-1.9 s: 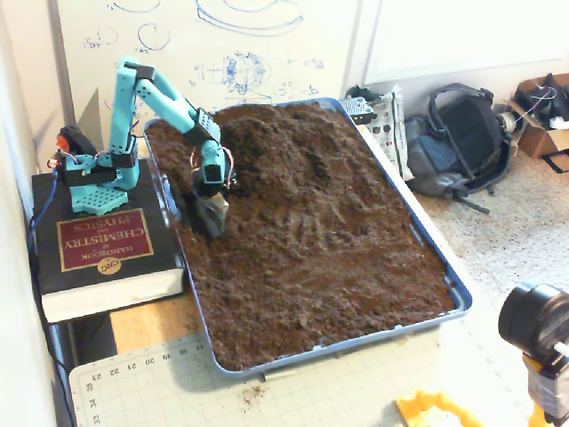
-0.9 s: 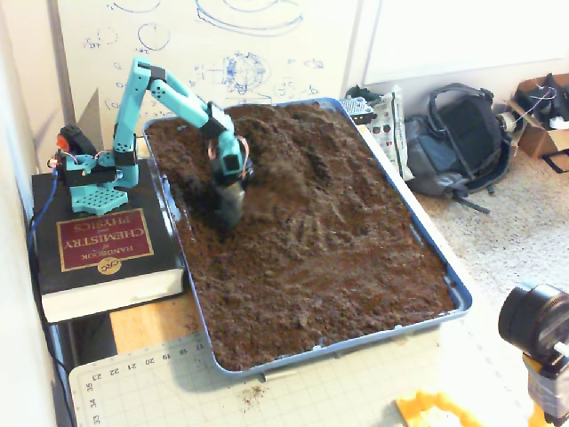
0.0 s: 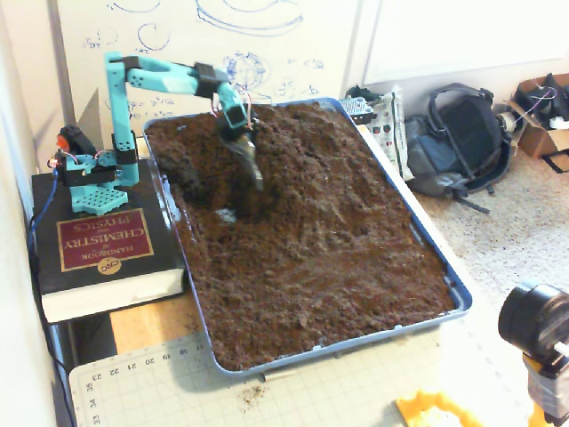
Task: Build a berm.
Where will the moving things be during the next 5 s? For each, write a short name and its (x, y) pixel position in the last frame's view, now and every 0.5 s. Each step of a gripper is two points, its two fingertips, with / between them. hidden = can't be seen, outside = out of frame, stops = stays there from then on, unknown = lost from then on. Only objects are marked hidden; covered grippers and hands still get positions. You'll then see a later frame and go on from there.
gray scraper blade: (246, 160) (198, 169) (196, 206) (209, 219) (223, 219) (245, 196) (256, 177) (225, 180) (211, 199) (232, 190) (241, 169)
robot gripper: (244, 163)/(251, 159) (196, 171)/(203, 170) (194, 207)/(202, 205) (207, 220)/(215, 216) (222, 220)/(228, 215) (244, 198)/(250, 193) (255, 179)/(261, 174) (224, 181)/(230, 178) (210, 200)/(216, 198) (231, 191)/(237, 188) (240, 171)/(246, 167)

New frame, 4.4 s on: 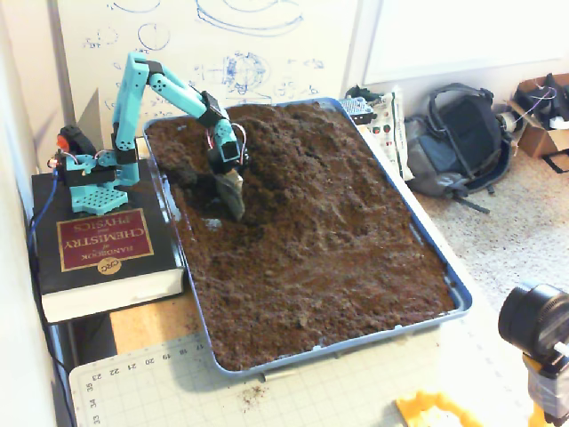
gray scraper blade: (230, 194) (239, 173) (248, 152) (240, 152) (227, 158) (218, 162) (221, 161) (250, 119) (289, 104) (319, 102) (312, 146)
robot gripper: (229, 195)/(236, 192) (238, 175)/(244, 171) (246, 154)/(253, 150) (238, 155)/(244, 151) (225, 160)/(232, 157) (216, 164)/(222, 162) (220, 163)/(226, 160) (248, 121)/(254, 117) (286, 104)/(291, 99) (315, 101)/(320, 96) (309, 146)/(315, 142)

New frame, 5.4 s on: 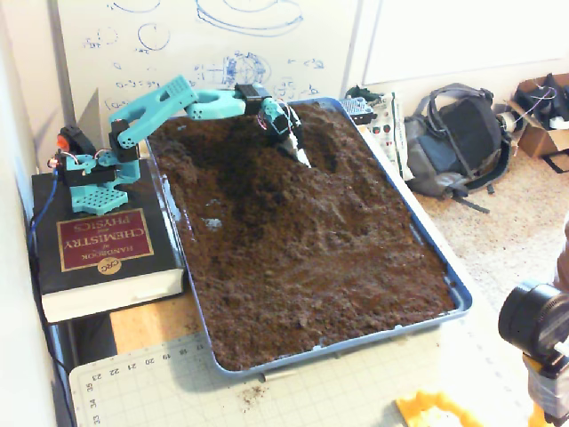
gray scraper blade: (296, 148) (286, 145) (290, 145) (296, 146) (302, 146) (297, 142) (291, 139) (286, 136) (277, 135) (269, 135) (268, 139)
robot gripper: (294, 150)/(300, 146) (285, 148)/(292, 144) (288, 147)/(294, 144) (294, 147)/(300, 143) (300, 147)/(306, 142) (295, 143)/(300, 139) (289, 139)/(295, 135) (283, 136)/(289, 132) (275, 136)/(281, 132) (267, 136)/(273, 132) (266, 140)/(272, 137)

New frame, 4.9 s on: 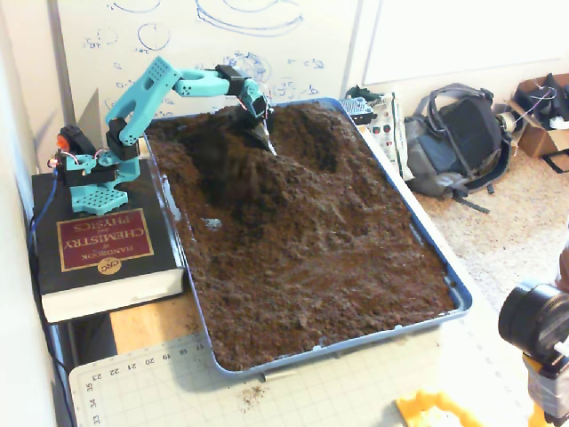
gray scraper blade: (262, 134) (289, 156) (315, 178) (336, 196) (327, 194) (312, 191) (301, 189) (297, 185) (295, 182) (292, 178) (291, 173)
robot gripper: (260, 136)/(267, 133) (287, 158)/(293, 154) (314, 179)/(320, 175) (335, 197)/(341, 193) (326, 195)/(332, 191) (311, 192)/(317, 188) (300, 190)/(306, 186) (296, 186)/(302, 183) (293, 183)/(299, 179) (290, 180)/(297, 176) (289, 174)/(296, 171)

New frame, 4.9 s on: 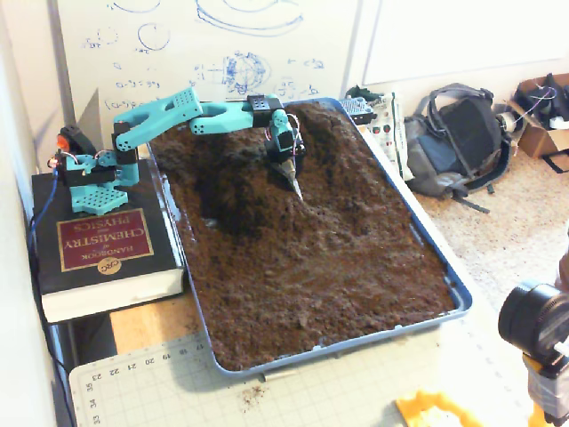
gray scraper blade: (290, 175) (296, 163) (309, 160) (305, 164) (285, 160) (302, 140) (269, 147) (235, 161) (201, 176) (209, 167) (217, 157)
robot gripper: (288, 177)/(295, 173) (294, 164)/(301, 161) (306, 160)/(313, 156) (303, 164)/(310, 159) (284, 163)/(292, 159) (300, 139)/(308, 134) (268, 149)/(275, 146) (234, 163)/(240, 160) (200, 178)/(206, 173) (208, 169)/(214, 165) (216, 159)/(222, 155)

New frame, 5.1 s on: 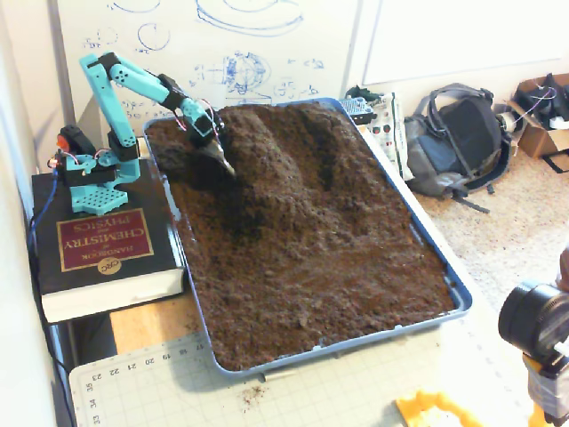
gray scraper blade: (218, 156) (224, 118) (214, 117) (191, 153) (185, 164) (180, 175) (198, 162) (221, 143) (216, 141) (205, 157) (191, 186)
robot gripper: (217, 157)/(223, 153) (219, 117)/(224, 112) (209, 116)/(214, 112) (189, 155)/(196, 151) (184, 165)/(191, 162) (180, 176)/(187, 173) (197, 163)/(204, 159) (219, 144)/(226, 139) (213, 140)/(219, 135) (202, 155)/(209, 149) (189, 186)/(197, 181)

